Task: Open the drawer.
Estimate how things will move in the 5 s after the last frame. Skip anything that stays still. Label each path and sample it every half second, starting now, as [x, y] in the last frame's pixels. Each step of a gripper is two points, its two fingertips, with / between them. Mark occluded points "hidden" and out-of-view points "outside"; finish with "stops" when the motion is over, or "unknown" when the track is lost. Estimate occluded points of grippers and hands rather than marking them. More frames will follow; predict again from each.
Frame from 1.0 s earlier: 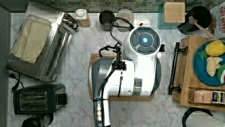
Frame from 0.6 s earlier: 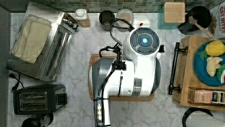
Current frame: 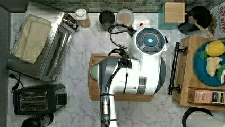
gripper: [143, 61]/[126, 54] [158, 56]/[141, 51] [174, 62]/[158, 56] [183, 66]/[168, 60] [183, 64]/[167, 59] [181, 63]/[165, 59] [185, 64]/[169, 60] [181, 70]/[166, 65] [180, 68]/[165, 64] [179, 70]/[165, 65] [176, 71]/[162, 66]

